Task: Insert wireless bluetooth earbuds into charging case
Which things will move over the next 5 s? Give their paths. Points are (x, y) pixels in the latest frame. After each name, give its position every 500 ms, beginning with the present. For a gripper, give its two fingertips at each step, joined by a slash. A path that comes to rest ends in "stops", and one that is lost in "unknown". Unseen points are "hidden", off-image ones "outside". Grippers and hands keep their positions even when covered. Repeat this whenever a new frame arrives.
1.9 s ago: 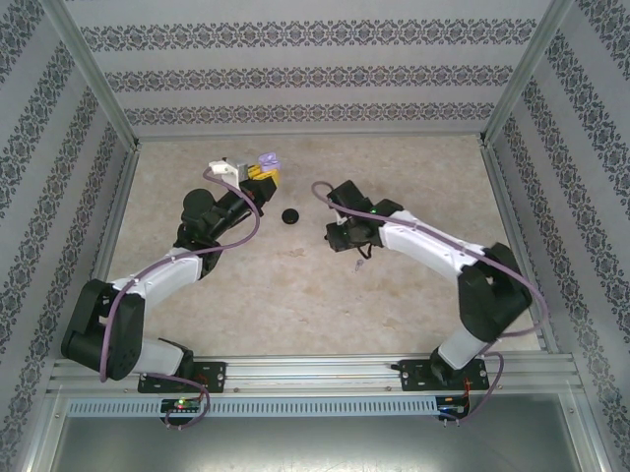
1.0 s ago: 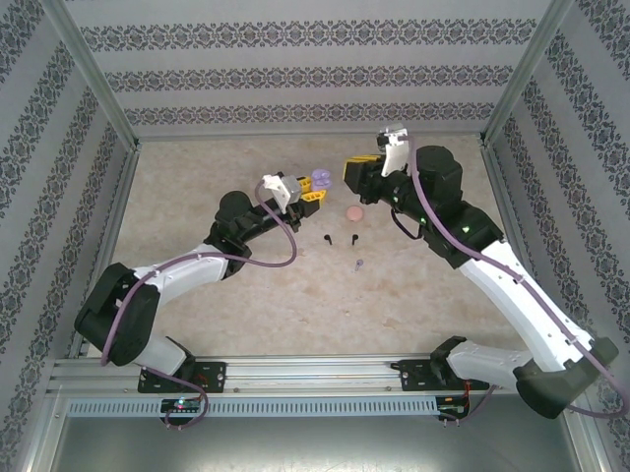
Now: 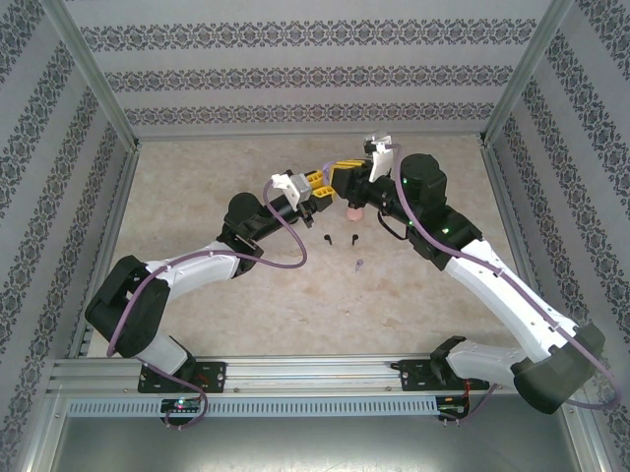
purple charging case: (331, 174) (331, 173) (332, 173) (333, 174) (335, 176) (334, 173) (330, 173) (324, 175) (321, 175) stops
purple earbud: hidden hidden hidden hidden hidden hidden (328, 178) (322, 179) (319, 179) stops
robot's left gripper: (335, 177)/(338, 183) (335, 177)/(338, 183) (336, 179)/(339, 185) (336, 180)/(340, 186) (339, 181)/(342, 187) (336, 177)/(340, 183) (330, 178)/(334, 183) (325, 179)/(328, 184) (323, 179)/(326, 184) stops
robot's right gripper: (329, 169)/(335, 166) (329, 171)/(334, 168) (327, 170)/(332, 168) (329, 172)/(334, 170) (329, 177)/(334, 175) (347, 165)/(366, 162) (367, 217)/(387, 224) (359, 256)/(374, 262) (356, 254)/(369, 260) (353, 259)/(364, 264) (354, 260)/(364, 264)

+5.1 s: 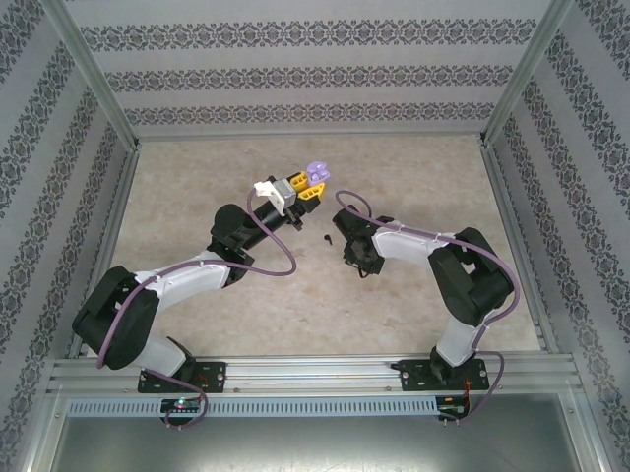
robot's left gripper: (319, 176)/(323, 182) (319, 177)/(323, 182) (322, 179)/(326, 185) (327, 184)/(330, 190) stops
robot's right gripper: (355, 261)/(364, 264) (357, 259)/(362, 261) (361, 215)/(366, 217) (351, 158)/(357, 159) (336, 168)/(343, 167) (333, 170)/(340, 169) (331, 175)/(337, 175) (347, 167)/(352, 167) (334, 168)/(339, 168) stops

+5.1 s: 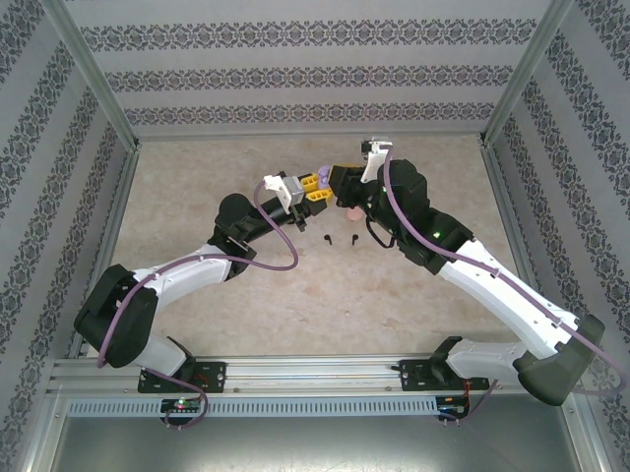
robot's right gripper: (331, 168)/(336, 168) (327, 169)/(331, 169) (330, 166)/(353, 165) (354, 152)/(371, 156) (353, 171)/(356, 172) (341, 172)/(343, 173) (340, 171)/(342, 172) (344, 171)/(346, 171) (353, 164)/(355, 164) (345, 163)/(345, 163) (343, 164)/(344, 164)

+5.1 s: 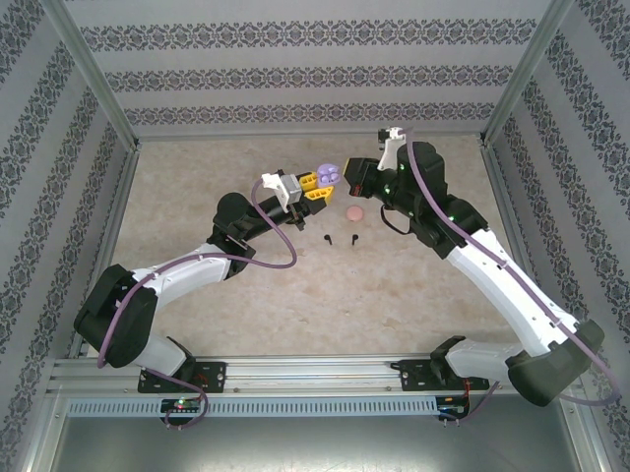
purple charging case: (328, 175) (334, 183) (337, 179) (341, 180) (345, 185) (349, 177) (337, 184) hidden (334, 213) stops
purple earbud: (326, 179) (331, 187) (335, 183) (339, 182) hidden hidden hidden hidden hidden hidden hidden
purple earbud: (335, 177) (340, 185) (343, 181) (347, 181) hidden hidden hidden hidden hidden hidden hidden
robot's left gripper: (330, 180)/(333, 186) (335, 188)/(338, 194) (339, 186)/(341, 191) (342, 186)/(344, 191) (347, 185)/(350, 190) (350, 182)/(353, 187) (336, 185)/(339, 186) (335, 213)/(339, 212) (323, 211)/(334, 208) (307, 184)/(319, 180) (249, 163)/(273, 156)
robot's right gripper: (345, 163)/(345, 163) (325, 136)/(326, 136) (338, 168)/(339, 168) (354, 146)/(354, 146) (334, 158)/(334, 158) (364, 173)/(364, 174) (380, 205)/(390, 209) (368, 207)/(381, 213) (356, 196)/(375, 203) (344, 190)/(364, 197) (296, 201)/(320, 205)

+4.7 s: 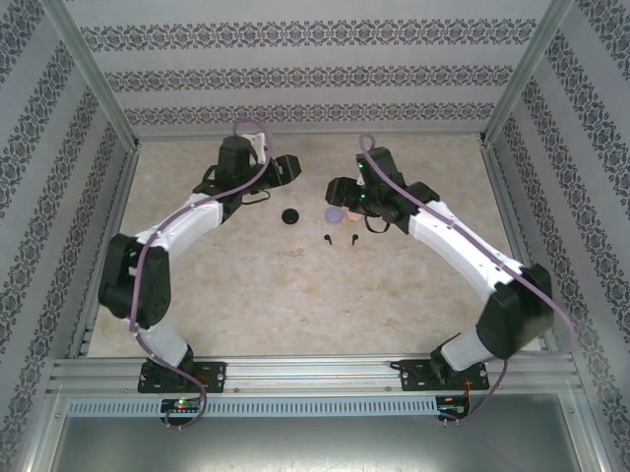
robot's left gripper: (287, 166)/(301, 163) (224, 174)/(251, 163) (197, 183)/(221, 164) (196, 188)/(221, 168) (196, 189)/(221, 169) (203, 194)/(229, 176) (250, 207)/(269, 198) (297, 199)/(309, 199) (310, 197)/(320, 197) (315, 195)/(322, 195) (317, 191)/(321, 191)
robot's right gripper: (329, 193)/(350, 199) (284, 204)/(308, 206) (276, 203)/(299, 206) (279, 207)/(300, 210) (282, 214)/(298, 217) (284, 214)/(298, 217) (307, 177)/(320, 186) (317, 185)/(326, 198) (314, 182)/(322, 195) stops

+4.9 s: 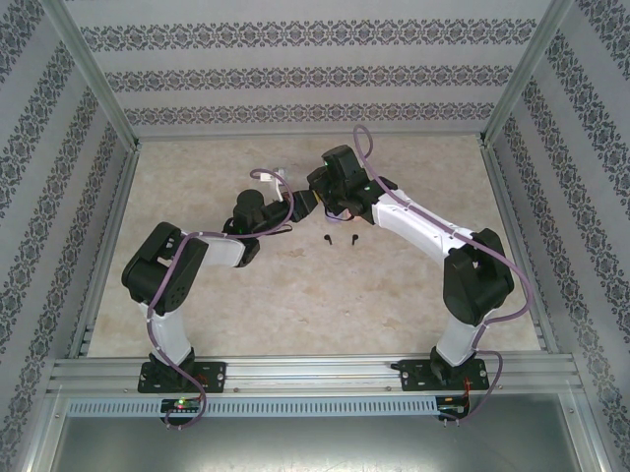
robot's left gripper: (316, 192)/(321, 191) (320, 191)/(322, 191) (318, 193)/(320, 193) (321, 191)/(322, 191) (323, 195)/(324, 195) (321, 191)/(322, 192) (322, 191)/(323, 192) (322, 190)/(323, 191) (326, 193)/(328, 194) stops
robot's right gripper: (312, 180)/(320, 193) (314, 179)/(323, 193) (348, 156)/(362, 174) (334, 194)/(349, 197) (328, 194)/(340, 196) (346, 194)/(356, 198) (332, 185)/(341, 186) (329, 183)/(336, 184) (337, 190)/(345, 193) (342, 189)/(347, 191) (335, 192)/(338, 192)

